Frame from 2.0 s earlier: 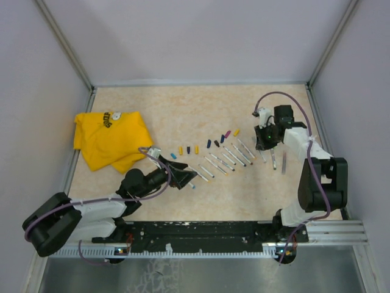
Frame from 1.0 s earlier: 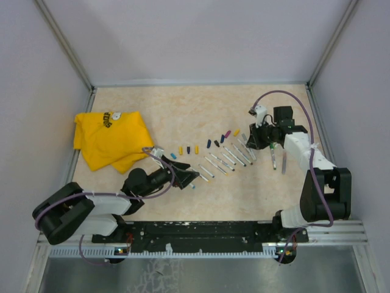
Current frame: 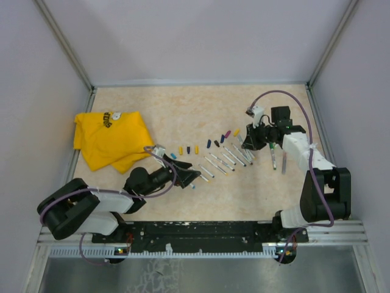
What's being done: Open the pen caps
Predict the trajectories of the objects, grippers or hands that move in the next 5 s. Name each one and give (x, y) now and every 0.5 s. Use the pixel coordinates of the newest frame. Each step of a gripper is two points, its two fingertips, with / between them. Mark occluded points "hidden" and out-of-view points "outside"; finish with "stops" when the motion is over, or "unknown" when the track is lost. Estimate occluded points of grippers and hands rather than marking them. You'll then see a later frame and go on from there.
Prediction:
white pen body with grey end: (246, 150) (246, 151) (244, 151) (242, 151) (240, 152) (237, 153) (235, 153) (232, 154) (230, 155) (228, 156) (225, 155)
grey pen cap: (239, 138) (238, 139) (236, 139) (235, 139) (232, 140) (229, 141) (226, 142) (223, 143) (222, 144) (220, 145) (218, 143)
robot's left gripper: (192, 164)/(200, 171) (193, 163)/(202, 170) (195, 164)/(203, 170) (196, 164)/(204, 170) (197, 165)/(205, 169) (200, 162)/(207, 166) (204, 158)/(212, 161) (211, 147)/(219, 147) (219, 143)/(226, 143) (225, 144)/(225, 144) (221, 144)/(221, 144)
robot's right gripper: (242, 146)/(244, 145) (241, 147)/(242, 146) (239, 147)/(240, 146) (238, 147)/(239, 146) (235, 147)/(236, 146) (232, 149)/(233, 148) (230, 150)/(231, 149) (228, 151)/(229, 150) (226, 152)/(227, 151) (225, 154)/(226, 152) (220, 157)/(223, 153)

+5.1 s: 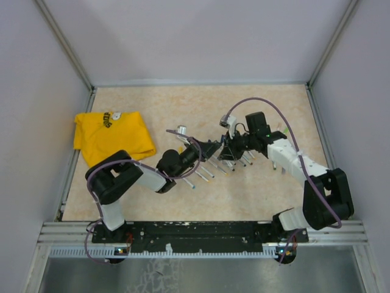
white pen body with grey end: (225, 154) (218, 159) (232, 155) (247, 152) (259, 150) stops
grey pen cap: (218, 143) (191, 123) hidden hidden hidden hidden hidden hidden hidden hidden hidden
robot's left gripper: (220, 143)/(220, 143) (193, 122)/(193, 122) (177, 131)/(177, 131) (175, 155)/(175, 155) (178, 159)/(178, 159) (179, 160)/(179, 160) (180, 161)/(180, 161) (181, 162)/(181, 162) (187, 161)/(187, 161) (211, 156)/(211, 156) (237, 137)/(237, 137)
robot's right gripper: (219, 157)/(220, 156) (214, 162)/(214, 160) (235, 149)/(236, 148) (254, 146)/(255, 146) (257, 148)/(258, 147) (256, 150)/(257, 149) (255, 149)/(257, 148) (253, 149)/(257, 148) (253, 143)/(259, 140) (253, 139)/(260, 135) (264, 134)/(271, 131)

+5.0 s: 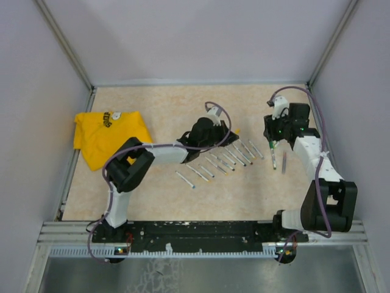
robot's left gripper: (237, 137)/(237, 137) (245, 126)/(245, 126) (242, 129)/(245, 129) (230, 127)/(241, 127) (203, 102)/(217, 106) (203, 114)/(217, 116) (193, 118)/(208, 126) (190, 139)/(207, 155) (180, 139)/(198, 151) (178, 146)/(196, 156) (177, 146)/(195, 156)
robot's right gripper: (264, 134)/(271, 132) (264, 134)/(271, 131) (265, 133)/(272, 131) (265, 134)/(272, 131) (263, 134)/(270, 132) (263, 132)/(270, 129) (259, 132)/(266, 129) (256, 138)/(263, 134) (258, 142)/(265, 139) (264, 144)/(271, 140) (273, 151)/(278, 149)

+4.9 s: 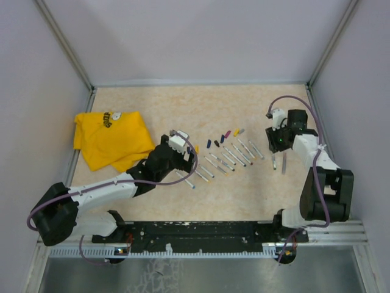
white pen body with green end: (273, 157) (273, 157) (273, 157) (272, 157) (272, 157) (272, 157) (271, 151) (261, 141) (244, 145) (234, 149) (231, 151)
green pen cap: (271, 145) hidden hidden (268, 145) (267, 145) (266, 145) (266, 137) (254, 127) (236, 131) (225, 135) (221, 138)
robot's left gripper: (177, 146)/(195, 156) (177, 145)/(195, 156) (176, 145)/(195, 155) (176, 145)/(195, 155) (176, 145)/(195, 155) (177, 145)/(195, 155) (178, 145)/(197, 156) (183, 147)/(198, 160) (186, 154)/(195, 165) (191, 153)/(197, 162) (192, 152)/(199, 159)
robot's right gripper: (271, 148)/(277, 146) (272, 157)/(276, 156) (271, 159)/(275, 158) (272, 159)/(274, 158) (271, 158)/(274, 157) (272, 158)/(274, 157) (273, 153)/(273, 153) (259, 140)/(260, 139) (239, 145)/(240, 145) (234, 148)/(234, 148) (231, 150)/(232, 150)

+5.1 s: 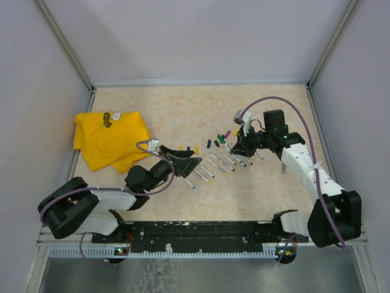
white pen body with green end: (230, 151) (230, 151) (229, 152) (228, 152) (228, 153) (238, 151) (254, 146) (264, 145) (263, 148) stops
green pen cap: (221, 139) (221, 139) (218, 140) (218, 140) (219, 141) (208, 139) (189, 137) (181, 149) (177, 158) (178, 159) (180, 162)
robot's left gripper: (194, 151)/(201, 157) (201, 148)/(209, 151) (213, 138)/(221, 140) (221, 139)/(223, 139) (224, 141)/(224, 141) (214, 130)/(214, 130) (187, 122)/(187, 122) (182, 147)/(182, 147) (178, 153)/(178, 153) (179, 154)/(179, 154) (181, 157)/(182, 157)
robot's right gripper: (231, 151)/(231, 150) (230, 151)/(231, 150) (229, 152)/(229, 152) (228, 153)/(228, 153) (226, 158)/(228, 152) (223, 156)/(224, 155) (244, 147)/(245, 146) (266, 146)/(267, 146) (263, 149)/(264, 148) stops

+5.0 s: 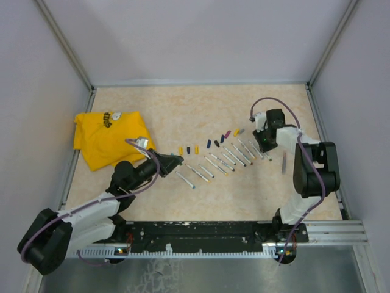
green pen cap: (180, 162) (199, 160) (219, 157) (227, 156) (227, 155) (227, 154) hidden hidden hidden (253, 136) (253, 136)
robot's left gripper: (182, 157)/(182, 157) (197, 161)/(197, 161) (225, 153)/(225, 153) (231, 152)/(231, 152) (231, 150)/(231, 150) (228, 150)/(229, 150) (243, 135)/(243, 135) (251, 130)/(252, 130) (248, 130)/(251, 131) (245, 127)/(251, 129) (212, 128)/(223, 139)
robot's right gripper: (262, 150)/(265, 148) (263, 141)/(267, 139) (264, 136)/(269, 133) (266, 136)/(270, 134) (268, 136)/(272, 134) (270, 136)/(275, 134) (272, 134)/(278, 132) stops

